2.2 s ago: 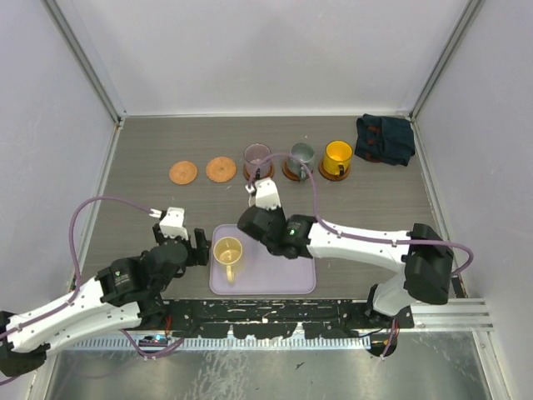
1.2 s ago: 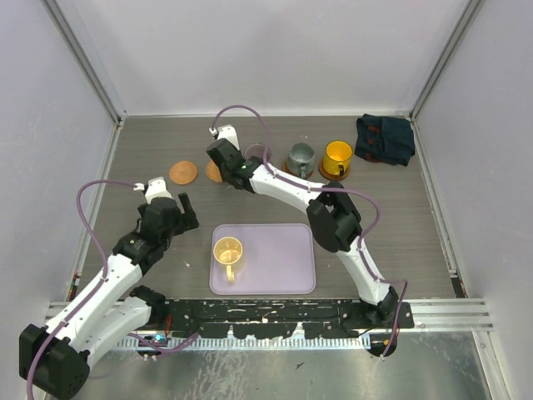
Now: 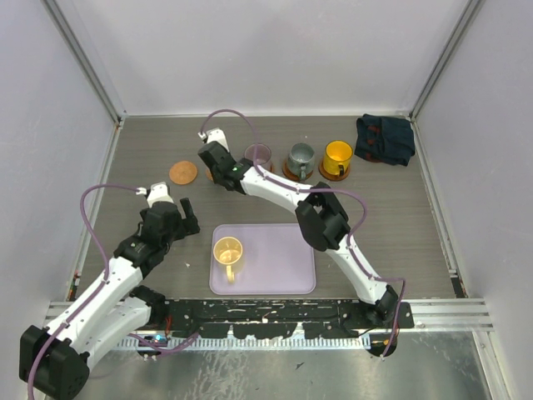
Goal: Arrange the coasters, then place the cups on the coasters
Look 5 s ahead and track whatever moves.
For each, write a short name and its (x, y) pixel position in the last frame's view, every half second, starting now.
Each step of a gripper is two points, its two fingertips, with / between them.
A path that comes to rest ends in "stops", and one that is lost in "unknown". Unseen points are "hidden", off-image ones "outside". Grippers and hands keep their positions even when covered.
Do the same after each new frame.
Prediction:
robot's left gripper: (169, 225)/(194, 218) (170, 227)/(195, 220) (170, 227)/(196, 220) (170, 227)/(196, 220) (171, 227)/(196, 221) (170, 228)/(196, 221) (170, 229)/(196, 222) (171, 229)/(196, 222) (171, 227)/(197, 221) (181, 233)/(205, 229) (198, 245)/(221, 248)
robot's right gripper: (219, 172)/(223, 171) (220, 171)/(224, 170) (218, 171)/(226, 169) (215, 173)/(228, 169) (216, 183)/(228, 179) (213, 182)/(226, 177) (209, 177)/(222, 173) (208, 178)/(221, 174) (215, 188)/(231, 182) (224, 170)/(246, 164) (250, 163)/(276, 158)

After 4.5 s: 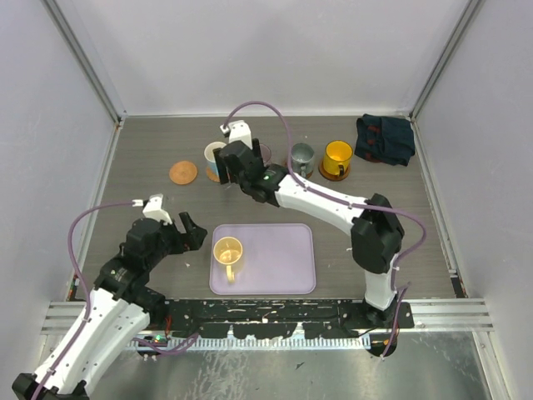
cream mug: (228, 255) (228, 255) (228, 255) (228, 255) (226, 253) (225, 253) (225, 253) (223, 250) (219, 237) (202, 210) (182, 191)
robot's left gripper: (182, 234)/(206, 231) (199, 246)/(222, 249) (204, 255)/(229, 260) (209, 261)/(235, 267) (210, 261)/(230, 264) (212, 265)/(221, 266) (212, 267)/(221, 268) (216, 265)/(220, 266) (212, 251)/(216, 252) (200, 227)/(204, 227) (176, 205)/(180, 204)
robot's right gripper: (225, 168)/(248, 162) (252, 162)/(278, 158) (264, 160)/(290, 158) (270, 167)/(296, 165) (281, 181)/(307, 180) (279, 182)/(304, 182) (277, 184)/(302, 184) (277, 185)/(301, 184) (282, 197)/(306, 196) (298, 220)/(321, 221) (303, 235)/(324, 235)

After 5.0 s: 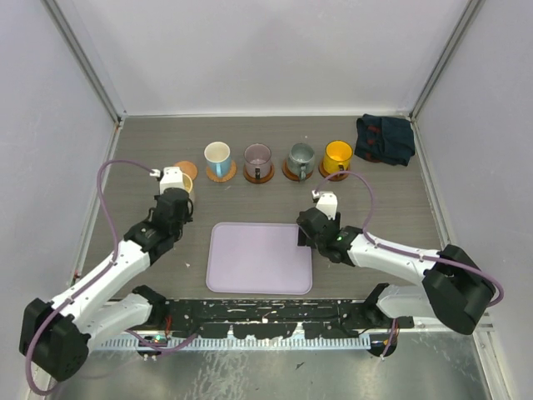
cream mug: (181, 190) (177, 180) (181, 162) (182, 158) (181, 159) stops
robot's left gripper: (176, 204)/(180, 204) (172, 192)/(176, 192) (177, 172)/(180, 171) (178, 168)/(181, 168) (176, 169)/(179, 169) (176, 170)/(179, 169) (175, 171)/(178, 170) stops

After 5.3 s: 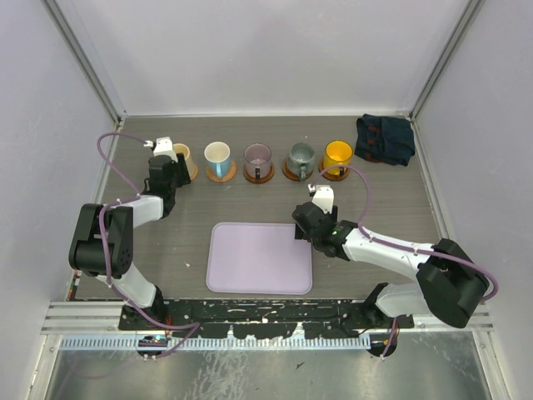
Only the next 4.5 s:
robot's left gripper: (169, 172)/(184, 169) (167, 173)/(182, 170) (164, 177)/(179, 173) (160, 178)/(176, 174) (159, 178)/(175, 174) (158, 180)/(174, 176) (135, 182)/(163, 170) (127, 207)/(153, 189) (117, 228)/(142, 207) (116, 233)/(140, 211)
robot's right gripper: (302, 227)/(322, 228) (302, 227)/(322, 228) (302, 227)/(322, 228) (302, 227)/(322, 228) (302, 226)/(322, 227) (305, 225)/(326, 226) (330, 201)/(360, 207) (374, 194)/(400, 213) (380, 200)/(405, 222) (380, 203)/(405, 224)

